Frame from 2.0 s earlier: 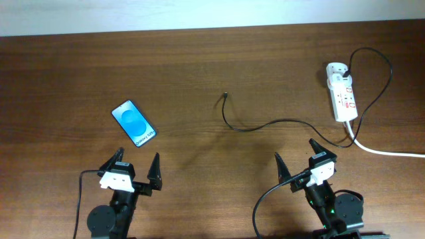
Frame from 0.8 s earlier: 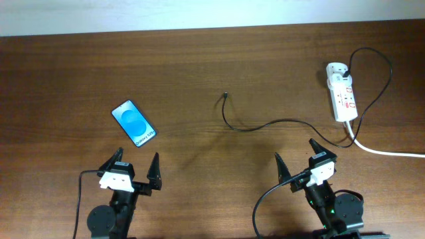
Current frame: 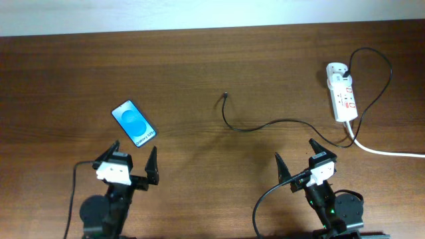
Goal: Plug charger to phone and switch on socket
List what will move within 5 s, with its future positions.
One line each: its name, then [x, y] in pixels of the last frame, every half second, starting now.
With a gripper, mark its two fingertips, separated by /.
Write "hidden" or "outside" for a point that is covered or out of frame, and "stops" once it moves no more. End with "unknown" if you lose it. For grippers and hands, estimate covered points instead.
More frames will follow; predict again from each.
blue-screen Galaxy phone: [134, 123] [134, 123] [134, 123] [134, 123] [134, 123] [134, 124] [136, 120] [146, 99] [160, 88] [176, 90] [180, 82]
robot's left gripper: [118, 144]/[154, 148] [122, 126]/[156, 129] [119, 109]/[151, 103] [120, 115]/[147, 98] [122, 133]/[147, 119] [124, 133]/[145, 120] [126, 132]/[144, 121] [139, 100]/[156, 87] [145, 85]/[169, 78] [166, 92]/[187, 78] [182, 100]/[197, 80]

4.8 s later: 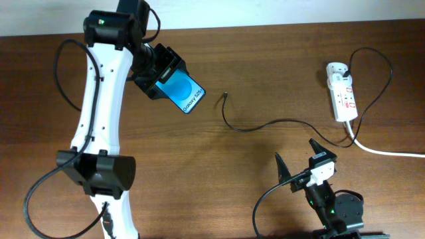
blue-screen Galaxy phone: [178, 88] [182, 73] [182, 67] [180, 66] [180, 71] [181, 80] [181, 88] [197, 93] [207, 96] [230, 90] [246, 76]
robot's left gripper: [168, 94]/[185, 74] [186, 89]/[195, 64] [181, 75]/[184, 48] [180, 77]/[183, 50] [180, 78]/[183, 51] [177, 81]/[182, 55] [176, 100]/[186, 78] [194, 105]/[207, 85] [195, 109]/[211, 81] [193, 95]/[220, 78] [187, 77]/[201, 67]
robot's right gripper: [278, 153]/[310, 140] [278, 153]/[310, 140] [278, 153]/[310, 140] [278, 153]/[310, 140] [274, 156]/[304, 142] [261, 128]/[287, 119] [203, 95]/[216, 102] [200, 97]/[207, 101] [207, 96]/[207, 97] [238, 98]/[238, 98] [265, 84]/[265, 85]

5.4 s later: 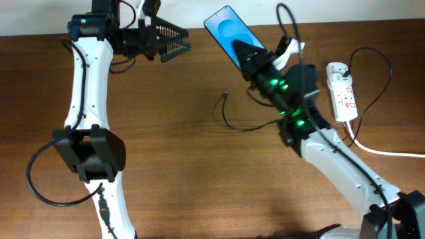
blue-screen Galaxy phone: [234, 38] [218, 45] [221, 43] [167, 43] [147, 61] [149, 63] [149, 63] [165, 61] [192, 58] [196, 54] [201, 56]
black charging cable connector: [225, 96] [225, 96] [225, 96] hidden [225, 96] [225, 96] [223, 95] [225, 100] [232, 110] [214, 101] [209, 97]
robot's left gripper: [190, 45]/[187, 32] [212, 35]/[217, 22] [222, 31]/[222, 31] [170, 35]/[170, 35] [146, 53]/[146, 53] [151, 56]/[151, 56] [151, 56]/[151, 56] [155, 61]/[156, 60] [196, 49]/[196, 48] [197, 42]/[197, 42] [207, 46]/[207, 46]
robot's right gripper: [237, 43]/[237, 44] [216, 47]/[216, 48] [218, 44]/[218, 44] [193, 65]/[210, 83] [232, 86]/[251, 91] [222, 97]/[230, 101] [224, 98]/[226, 99] [241, 78]/[242, 78] [233, 118]/[233, 118] [209, 109]/[209, 109] [210, 105]/[210, 105]

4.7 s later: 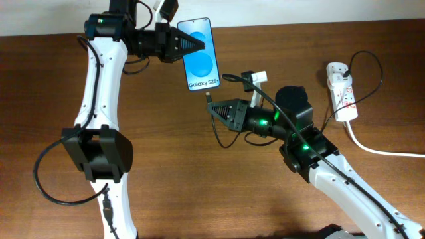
blue-screen Galaxy phone: [199, 54] [203, 57] [204, 58] [205, 58] [203, 68] [200, 84] [197, 100] [195, 108] [193, 114] stops
black charging cable connector: [209, 98] [209, 97] [209, 97] [210, 97] [208, 105] [203, 118] [199, 130] [196, 136] [194, 141] stops
robot's left gripper: [203, 44]/[203, 44] [208, 47]/[208, 47] [208, 48]/[208, 48] [209, 49]/[209, 49] [211, 50]/[211, 49] [211, 66]/[211, 66] [200, 97]/[200, 97] [197, 108]/[197, 108] [186, 112]/[197, 109] [165, 87]/[179, 86] [129, 54]/[168, 53]
robot's right gripper: [209, 106]/[209, 106] [209, 106]/[209, 106] [208, 105]/[209, 105] [211, 104]/[211, 104] [212, 103]/[212, 103] [214, 102]/[227, 105] [219, 122]/[236, 128] [220, 123]/[238, 128] [220, 123]/[238, 128] [222, 128]/[241, 131] [279, 92]/[315, 99]

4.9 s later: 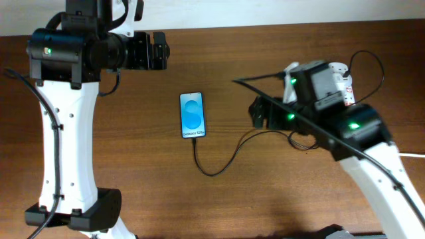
robot's right gripper: [251, 110]/[284, 112] [407, 84]/outside [402, 83]/[418, 109] [355, 89]/[375, 108] [349, 89]/[371, 106] [347, 91]/[370, 108] [394, 86]/[414, 111] [362, 24]/[406, 32] [365, 53]/[417, 55] [316, 119]/[356, 116] [297, 144]/[330, 142]

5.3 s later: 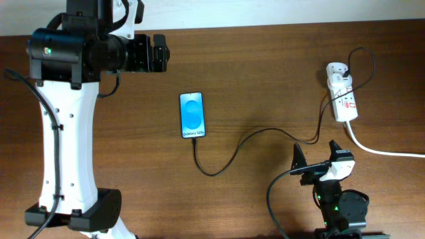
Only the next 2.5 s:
robot's left gripper: [129, 56]/[168, 55] [118, 67]/[157, 68] [115, 135]/[154, 145] [114, 149]/[150, 155] stops

